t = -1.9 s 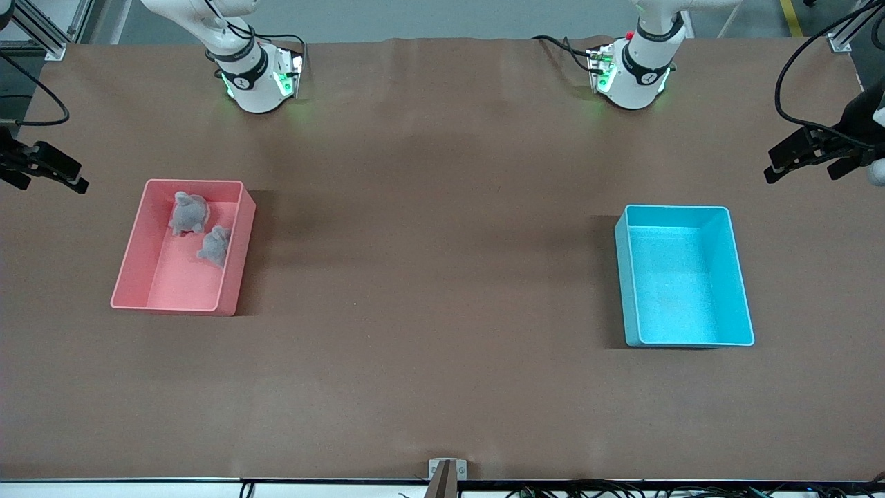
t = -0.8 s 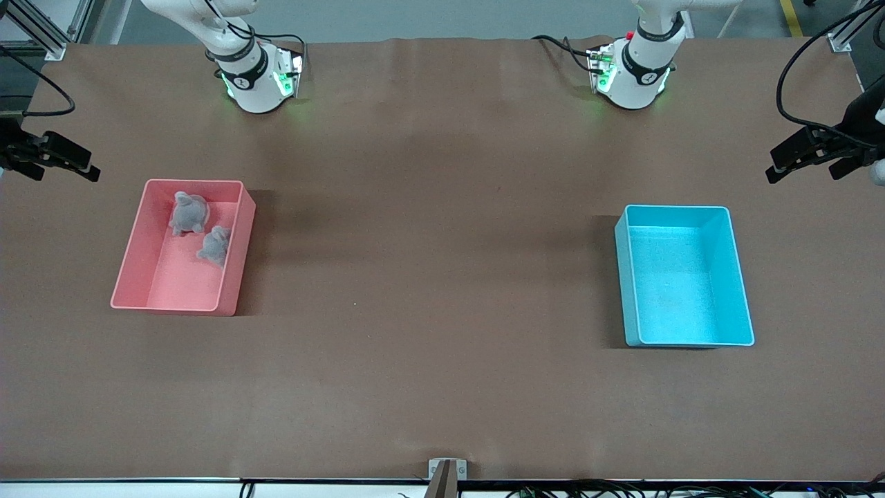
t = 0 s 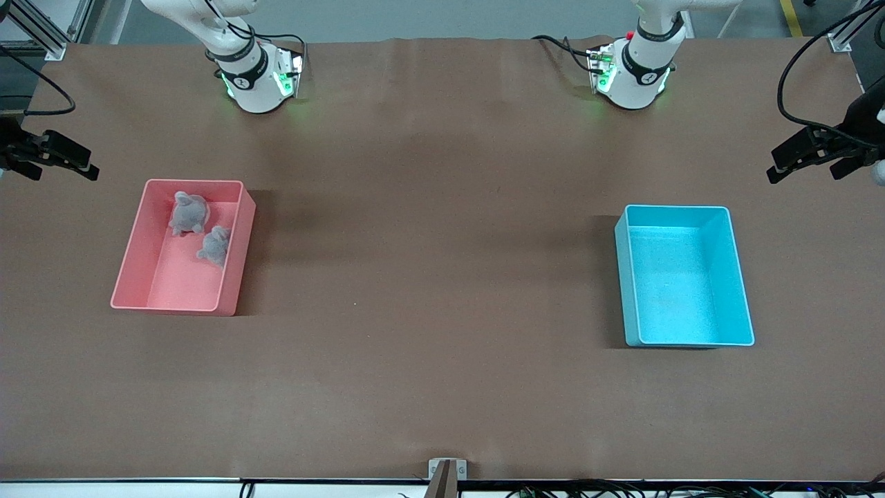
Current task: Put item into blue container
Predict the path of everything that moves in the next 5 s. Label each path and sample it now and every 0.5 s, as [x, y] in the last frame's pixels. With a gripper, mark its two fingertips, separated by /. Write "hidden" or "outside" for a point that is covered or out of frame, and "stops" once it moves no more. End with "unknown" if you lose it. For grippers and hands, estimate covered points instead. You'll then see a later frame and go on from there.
robot's right gripper: [43, 175]/[95, 175] [42, 176]/[94, 176] [41, 177]/[94, 176] [43, 175]/[96, 174] [44, 174]/[96, 172] [68, 204]/[117, 203] [104, 229]/[148, 231] [141, 229]/[175, 240] [175, 227]/[199, 248] [193, 229]/[212, 252] [204, 227]/[221, 251]

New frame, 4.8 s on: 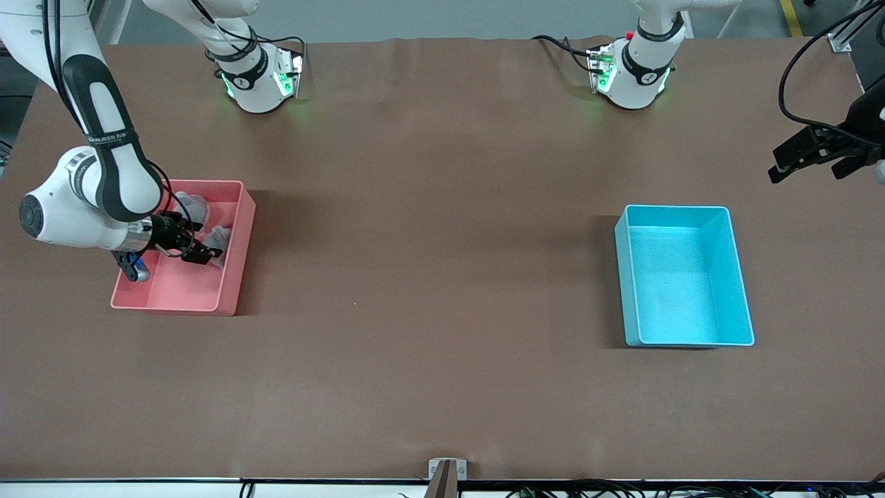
gray plush toy: [214, 246] [214, 246] [215, 246] [216, 246] [217, 245] [200, 243] [266, 247] [355, 251] [413, 255] [429, 265] [424, 268]
robot's right gripper: [201, 228]/[219, 252] [205, 226]/[222, 251] [206, 228]/[223, 252] [212, 232]/[224, 248] [218, 238]/[221, 243] [184, 237]/[187, 241] [244, 238]/[247, 242] [360, 240]/[363, 245] [417, 243]/[419, 248] [424, 259]/[428, 267] [396, 265]/[416, 294]

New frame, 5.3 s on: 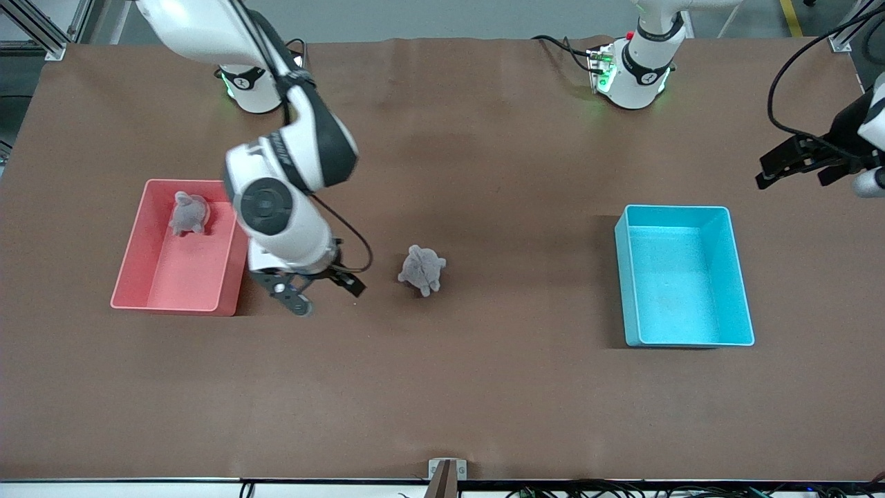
gray plush toy: [422, 270] [422, 270] [422, 270] [422, 270] [422, 270] [422, 270] [428, 270] [460, 273] [493, 276] [533, 278] [602, 276]
gray plush toy: [189, 213] [189, 213] [189, 213] [189, 213] [189, 213] [189, 213] [188, 214] [177, 222] [166, 229] [178, 238] [284, 252]
robot's left gripper: [763, 183]/[820, 180] [626, 204]/[676, 202] [501, 235]/[545, 226] [433, 263]/[470, 247] [409, 272]/[443, 256] [405, 277]/[437, 262] [405, 271]/[436, 257] [411, 271]/[429, 263] [437, 279]/[448, 273] [530, 262]/[544, 257] [630, 256]/[646, 254]
robot's right gripper: [326, 263]/[357, 289] [194, 244]/[236, 259] [156, 220]/[194, 235] [160, 215]/[194, 227] [158, 205]/[191, 216] [171, 204]/[202, 214] [178, 204]/[207, 213] [189, 209]/[198, 212] [167, 218]/[174, 221] [172, 236]/[181, 240] [293, 263]/[300, 269]

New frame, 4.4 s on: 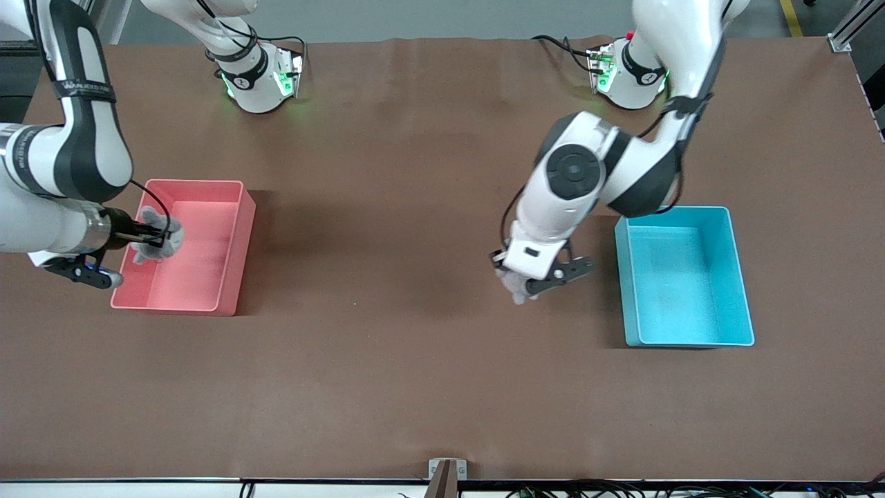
gray plush toy: [520, 278] [589, 276] [658, 275] [683, 277] stops
gray plush toy: [158, 235] [264, 250] [370, 264] [423, 273] [428, 280] stops
robot's left gripper: [508, 267]/[521, 262] [616, 255]/[631, 253] [674, 262]/[689, 262] [677, 273]/[692, 272] [673, 269]/[688, 269] [670, 267]/[691, 267] [658, 266]/[699, 268] [601, 269]/[646, 265] [494, 274]/[534, 263] [427, 280]/[463, 271] [411, 279]/[447, 271]
robot's right gripper: [158, 231]/[167, 234] [269, 260]/[276, 265] [386, 269]/[391, 276] [429, 267]/[433, 273] [426, 263]/[445, 288] [368, 279]/[401, 302] [217, 292]/[261, 298] [126, 283]/[173, 286] [94, 272]/[143, 276] [49, 264]/[99, 270] [32, 266]/[84, 271]

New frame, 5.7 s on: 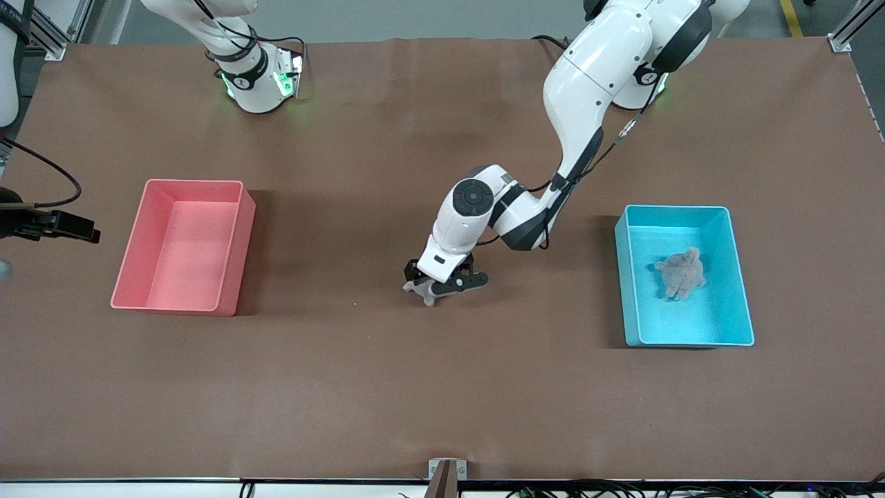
gray plush toy: [429, 281] [427, 285] [464, 287] [525, 284] [628, 269] [677, 265] [665, 271] [657, 274] stops
robot's left gripper: [415, 282]/[449, 275] [421, 284]/[439, 280] [442, 295]/[453, 292] [522, 277]/[535, 273] [637, 265]/[651, 263] [684, 261]/[697, 261] [656, 271]/[672, 271] [650, 272]/[685, 272] [706, 253]/[750, 254] [767, 217]/[820, 216] [783, 193]/[843, 194]
robot's right gripper: [42, 236]/[95, 238] [48, 220]/[101, 222] [36, 203]/[91, 204] [25, 191]/[81, 191] [25, 185]/[81, 185] [24, 183]/[81, 183] [27, 181]/[84, 179] [29, 181]/[85, 179] [36, 178]/[91, 176] [41, 171]/[94, 171] [47, 171]/[100, 170]

